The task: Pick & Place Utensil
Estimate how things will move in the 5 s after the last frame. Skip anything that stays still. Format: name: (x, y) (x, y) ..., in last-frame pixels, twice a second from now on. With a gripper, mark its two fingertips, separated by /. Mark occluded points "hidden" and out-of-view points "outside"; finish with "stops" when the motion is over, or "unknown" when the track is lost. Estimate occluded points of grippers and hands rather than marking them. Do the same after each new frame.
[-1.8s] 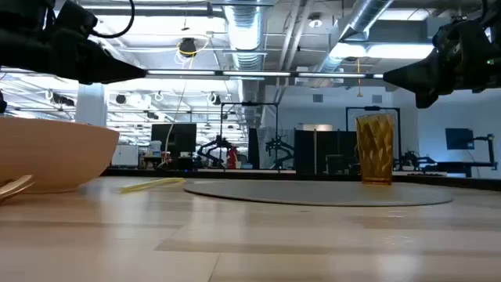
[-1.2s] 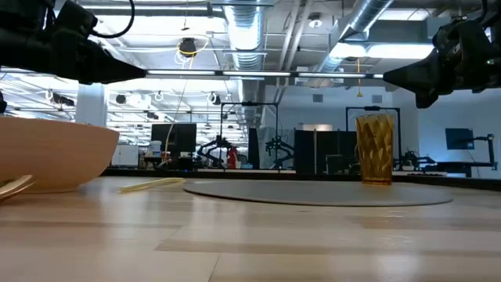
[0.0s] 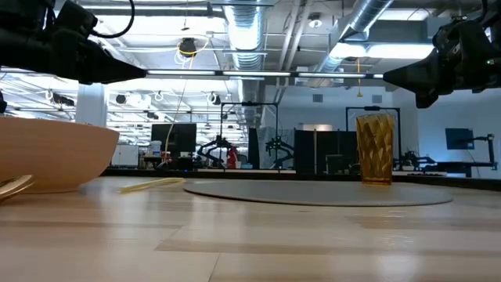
left gripper: (146, 74)/(145, 72) (146, 74)/(145, 72) (146, 74)/(145, 72) (146, 74)/(145, 72) (148, 73)/(145, 65) (143, 29)/(142, 18) (158, 31)/(157, 20) (188, 4)/(184, 0) (196, 0)/(191, 0) (198, 22)/(200, 9) (161, 49)/(167, 36)
right gripper: (384, 78)/(384, 75) (384, 78)/(384, 75) (384, 78)/(384, 75) (384, 78)/(384, 75) (384, 78)/(384, 75) (384, 78)/(384, 75) (384, 60)/(386, 56) (392, 32)/(394, 27) (377, 27)/(380, 20) (351, 28)/(353, 18) (342, 32)/(344, 22)

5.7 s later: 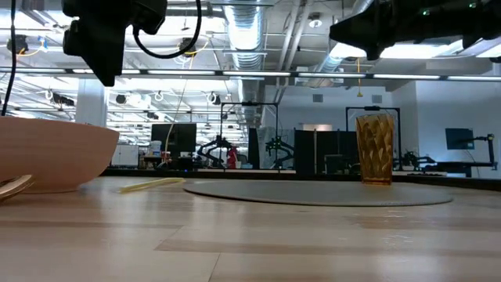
pink bowl: (41, 154) (41, 154) (41, 154) (49, 149) (127, 117) (251, 77) (280, 114) (278, 136) (273, 145) (294, 146) (279, 155)
left gripper: (108, 86)/(120, 74) (94, 113)/(107, 102) (96, 129)/(93, 125) (94, 141)/(91, 136) (148, 98)/(144, 93) (258, 61)/(255, 58) (282, 103)/(279, 99) (279, 128)/(278, 125) (288, 120)/(287, 116) (296, 112)/(289, 113) (282, 127)/(280, 125)
right gripper: (330, 37)/(330, 27) (327, 42)/(328, 32) (326, 49)/(327, 38) (319, 83)/(318, 78) (324, 107)/(322, 102) (371, 123)/(369, 119) (383, 131)/(380, 128) (385, 133)/(382, 129) (385, 133)/(382, 129) (378, 131)/(375, 127) (336, 119)/(328, 116)

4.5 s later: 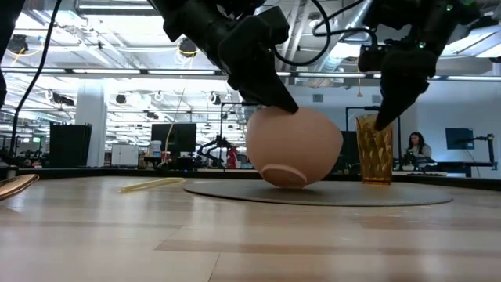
pink bowl: (294, 146) (279, 155) (279, 159) (285, 156) (301, 151) (312, 150) (312, 154) (312, 158) stops
left gripper: (296, 112)/(289, 113) (282, 127)/(280, 125) (262, 115)/(265, 109) (228, 71)/(229, 63) (204, 75)/(206, 65) (201, 74)/(204, 64) (201, 74)/(204, 64) (201, 74)/(204, 64) (201, 74)/(204, 64) (194, 58)/(193, 42) (190, 19)/(191, 2)
right gripper: (378, 131)/(375, 127) (336, 119)/(328, 116) (317, 134)/(305, 130) (315, 154)/(310, 142) (317, 145)/(319, 133) (331, 144)/(332, 132) (336, 145)/(334, 134) (341, 146)/(335, 136) (329, 121)/(321, 88) (319, 50)/(325, 21) (317, 31)/(325, 12)

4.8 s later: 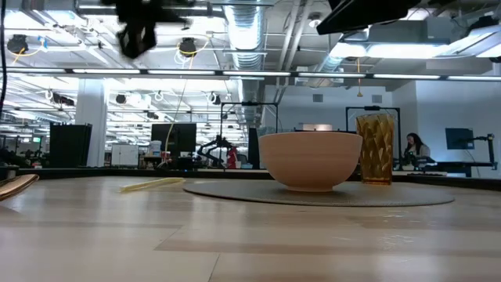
left gripper: (188, 22)/(193, 3) (194, 16)/(188, 0) (55, 74)/(54, 56) (0, 145)/(0, 128) (0, 176)/(0, 163) (0, 181)/(0, 171) (0, 184)/(0, 176) (0, 181)/(0, 174) (0, 192)/(0, 186) stops
right gripper: (318, 33)/(330, 5) (315, 29)/(317, 22) (307, 43)/(309, 36) (298, 43)/(299, 38) (294, 40)/(294, 35) stops

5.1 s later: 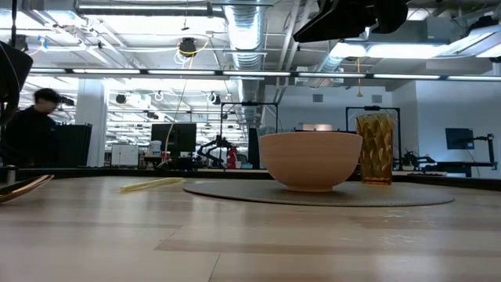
gold spoon with green handle: (17, 190) (134, 107) (236, 49) (268, 72) (269, 77) (265, 92) (272, 109) (295, 129) (304, 136) stops
left gripper: (0, 193)/(0, 189) (127, 108)/(128, 104) (238, 49)/(238, 45) (272, 73)/(271, 69) (274, 82)/(272, 77) (269, 98)/(271, 94) (266, 106)/(273, 101) (267, 102)/(279, 94) (260, 44)/(271, 37) (228, 5)/(236, 0) (195, 2)/(200, 0)
right gripper: (294, 41)/(294, 36) (299, 46)/(297, 42) (312, 54)/(309, 49) (341, 59)/(337, 53) (338, 64)/(333, 59) (338, 64)/(333, 59) (338, 64)/(333, 59) (338, 64)/(333, 59) (338, 65)/(334, 59) (345, 73)/(343, 64) (432, 54)/(421, 48)

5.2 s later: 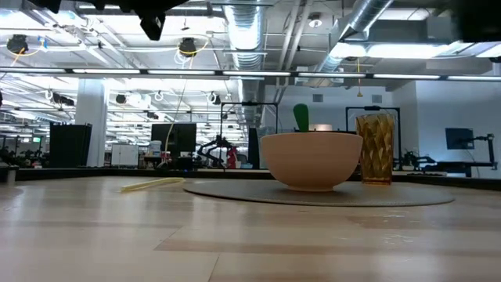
silver fork with red handle: hidden hidden hidden hidden (484, 201) (447, 121) (391, 32) (373, 51) (365, 106) (358, 140) (353, 139)
right gripper: (481, 41)/(465, 38) outside outside outside (499, 200)/(499, 194) outside (475, 26)/(469, 24) (429, 31)/(427, 22) (388, 69)/(396, 50) (356, 97)/(370, 72) (337, 86)/(352, 67)

